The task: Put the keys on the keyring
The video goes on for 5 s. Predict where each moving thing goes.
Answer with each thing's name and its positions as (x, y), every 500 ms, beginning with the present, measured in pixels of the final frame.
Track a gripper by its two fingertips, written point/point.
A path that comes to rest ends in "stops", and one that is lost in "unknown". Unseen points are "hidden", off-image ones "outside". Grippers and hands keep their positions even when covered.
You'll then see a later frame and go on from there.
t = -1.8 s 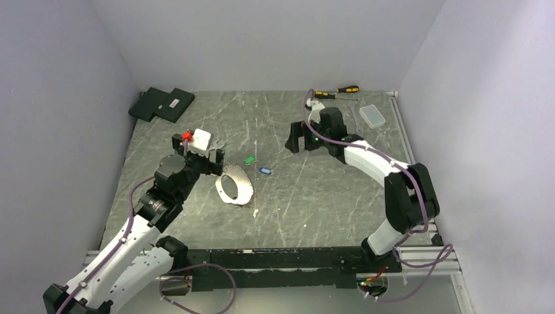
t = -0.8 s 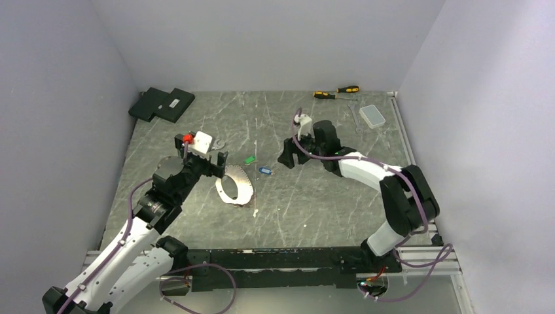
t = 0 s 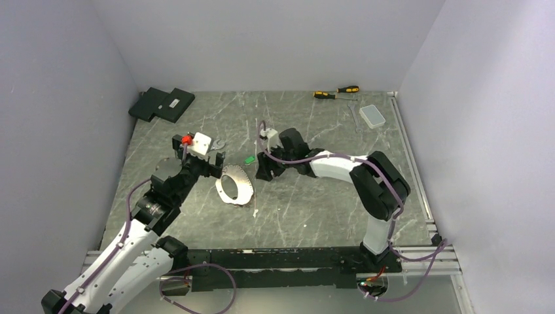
large metal keyring plate: (234, 185) (234, 185) (232, 186) (230, 190) (235, 181) (240, 173) stops
key with green tag: (249, 160) (249, 160) (248, 161) (240, 168) (247, 159) (253, 152) (254, 151) (254, 151) (254, 151) (254, 151) hidden
robot's left gripper: (197, 140)/(224, 151) (195, 139)/(222, 151) (195, 139)/(222, 151) (196, 141)/(223, 152) (206, 162)/(230, 172) (221, 176)/(234, 194) (232, 178)/(240, 188) (237, 180)/(242, 187) (238, 181)/(243, 187) (241, 185)/(242, 186) (247, 187)/(247, 187)
robot's right gripper: (256, 177)/(264, 169) (246, 182)/(253, 180) (244, 187)/(248, 185) (243, 184)/(244, 184) (248, 166)/(253, 165) (259, 160)/(268, 157) (277, 166)/(286, 163) stops

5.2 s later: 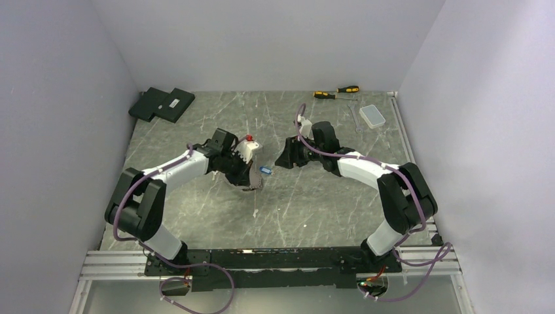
large metal keyring plate: (243, 175) (248, 174) (254, 185) (257, 190) (246, 193) (246, 189) (246, 184) (248, 187) (251, 194) (253, 197) (254, 197)
key with green tag: hidden hidden (257, 186) hidden hidden (254, 204) (253, 203) (253, 207) (257, 214) hidden (258, 216)
key with black tag: (250, 189) (267, 195) (268, 195) (266, 193) (267, 191) (266, 187) (262, 183) (260, 184) (263, 189) stops
robot's left gripper: (250, 185)/(250, 185) (257, 181)/(257, 181) (258, 178)/(258, 178) (259, 178)/(259, 178) (257, 178)/(257, 178) (250, 172)/(258, 186) (240, 167)/(246, 188) (245, 173)/(244, 184) (244, 167)/(242, 176) (250, 170)/(247, 177) (254, 172)/(253, 176)
robot's right gripper: (276, 162)/(285, 159) (272, 165)/(278, 158) (265, 182)/(266, 176) (260, 184)/(260, 180) (258, 180)/(258, 180) (256, 174)/(256, 173) (255, 166)/(255, 166) (252, 170)/(252, 170) (254, 174)/(254, 174) stops

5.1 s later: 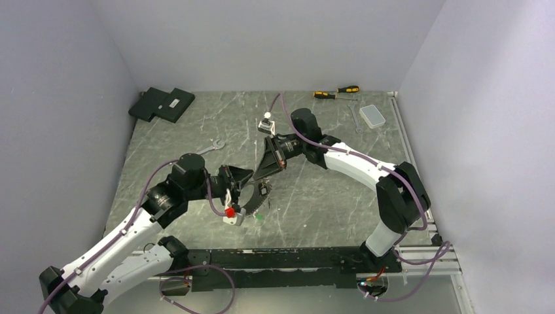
large metal keyring plate: (254, 197) (252, 191) (252, 196) (241, 213) (237, 220) (237, 220) (237, 220) (237, 220) (235, 220) (226, 219) (225, 219)
key with green tag: (258, 216) (258, 211) (272, 197) (245, 228) (233, 241) (233, 241) (233, 241) (233, 241) (233, 241) (229, 240) (229, 239)
key with black tag: (264, 190) (265, 187) (260, 204) (261, 232) (262, 244) stops
robot's left gripper: (253, 173)/(253, 174) (254, 172)/(254, 172) (254, 184)/(254, 184) (255, 180)/(255, 182) (249, 176)/(257, 186) (257, 205)/(263, 213) (260, 211)/(266, 219) (227, 171)/(238, 179) (211, 160)/(222, 165) stops
robot's right gripper: (253, 177)/(253, 177) (253, 172)/(253, 173) (261, 157)/(261, 159) (269, 170)/(272, 163) (276, 179)/(285, 171) (279, 176)/(288, 168) (281, 180)/(290, 171) (267, 200)/(273, 190) (257, 235)/(259, 225) (251, 211)/(254, 201) (259, 216)/(260, 205)

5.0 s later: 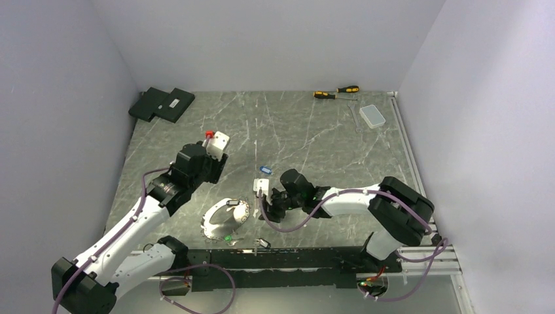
large metal keyring plate: (225, 219) (225, 219) (225, 219) (225, 218) (228, 212) (243, 205) (256, 200) stops
key with green tag: (229, 239) (229, 239) (229, 239) (229, 238) hidden hidden (251, 218) (253, 219) stops
robot's left gripper: (208, 159)/(220, 165) (209, 157)/(221, 164) (209, 157)/(221, 164) (209, 157)/(221, 164) (219, 160)/(229, 169) (236, 171)/(241, 182) (251, 184)/(252, 194) (256, 185)/(257, 192) (258, 188)/(258, 196) (256, 184)/(257, 192) (260, 189)/(261, 196)
robot's right gripper: (259, 218)/(260, 207) (250, 223)/(249, 212) (246, 222)/(244, 215) (245, 220)/(245, 219) (246, 207)/(246, 207) (252, 190)/(252, 190) (260, 189)/(260, 188) stops

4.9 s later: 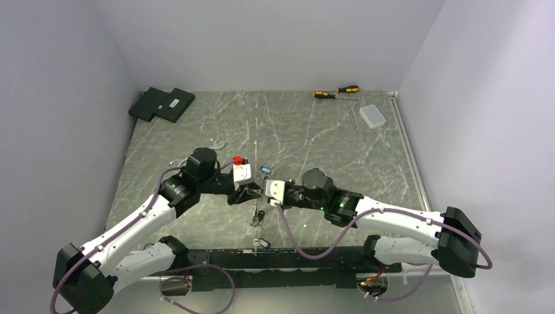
key with green tag: (254, 222) hidden (251, 224) (253, 222) (255, 221) (258, 221) (255, 221) (256, 221) (261, 222) (265, 219) (273, 212)
robot's left gripper: (260, 188)/(261, 196) (258, 190)/(259, 194) (257, 191)/(257, 191) (255, 189)/(255, 189) (256, 187)/(256, 187) (256, 186)/(256, 186) (255, 184)/(256, 192) (254, 187)/(255, 194) (255, 188)/(256, 192) (255, 190)/(255, 190) (253, 186)/(253, 186)
robot's right gripper: (261, 191)/(261, 191) (261, 191)/(261, 191) (258, 194)/(260, 182) (258, 186)/(260, 178) (259, 187)/(261, 179) (258, 187)/(259, 183) (259, 186)/(259, 186) (260, 188)/(261, 188) (259, 192)/(259, 191) (259, 193)/(262, 175) (264, 186)/(267, 171)

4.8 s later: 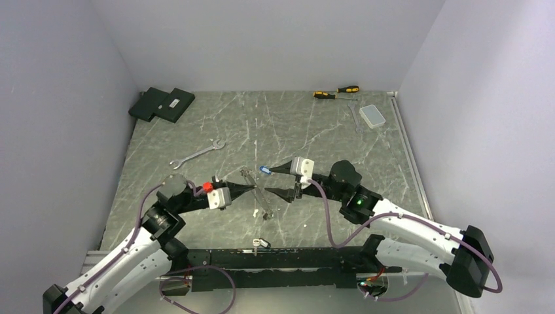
key with green tag: (270, 214) (276, 209) (275, 212) (277, 205) (273, 205) (264, 223) (257, 222) (262, 220) (266, 222) (268, 219) (267, 216)
robot's left gripper: (254, 186)/(254, 186) (253, 180)/(253, 180) (254, 179)/(254, 179) (255, 179)/(255, 179) (256, 180)/(256, 180) (249, 172)/(253, 184) (253, 181)/(253, 191) (257, 180)/(257, 188) (260, 185)/(260, 188) stops
robot's right gripper: (265, 187)/(269, 170) (261, 186)/(263, 176) (262, 180)/(263, 172) (260, 181)/(260, 176) (260, 179)/(260, 179) (260, 182)/(260, 181) (262, 184)/(262, 184) (261, 186)/(261, 186) (261, 187)/(261, 186) (260, 188)/(261, 180) (264, 187)/(265, 175)

